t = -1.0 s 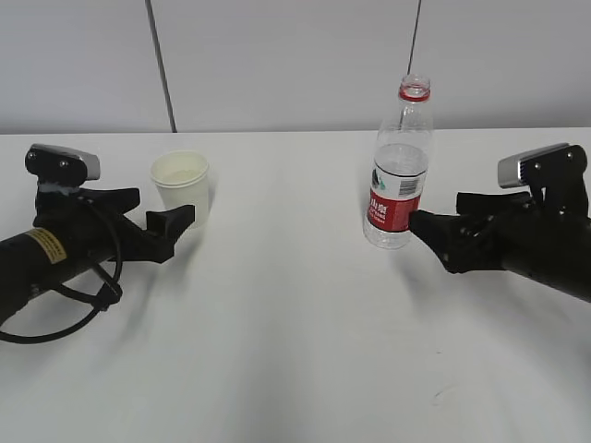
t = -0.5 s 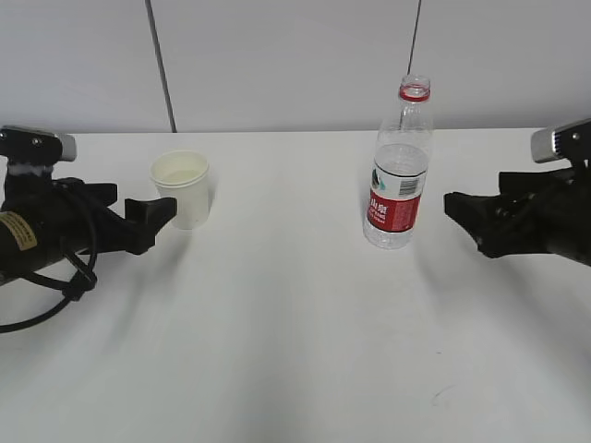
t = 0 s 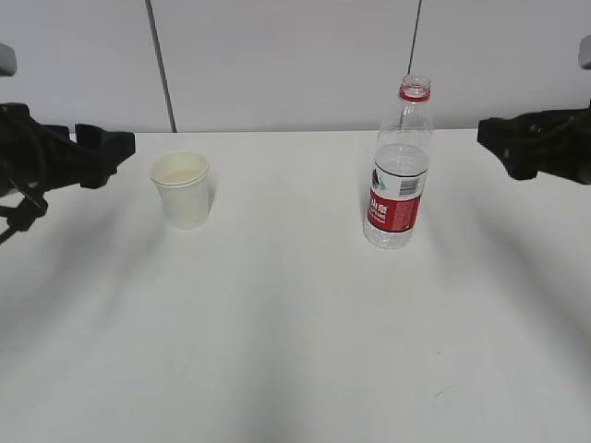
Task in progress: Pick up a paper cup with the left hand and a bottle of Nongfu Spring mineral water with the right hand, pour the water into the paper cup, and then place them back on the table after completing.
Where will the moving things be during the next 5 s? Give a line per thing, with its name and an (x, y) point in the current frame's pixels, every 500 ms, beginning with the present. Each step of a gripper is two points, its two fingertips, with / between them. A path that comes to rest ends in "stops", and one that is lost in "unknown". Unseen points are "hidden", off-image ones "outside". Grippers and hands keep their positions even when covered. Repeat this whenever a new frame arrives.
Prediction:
robot's left gripper: (81, 136)/(125, 140) (64, 65)/(111, 66) (41, 74)/(89, 73) outside/(50, 137) outside/(38, 193) outside/(29, 191) outside outside stops
robot's right gripper: (487, 133)/(538, 125) (523, 22)/(580, 12) (548, 64)/outside (565, 140)/outside (558, 161)/outside (554, 159)/outside outside outside outside stops

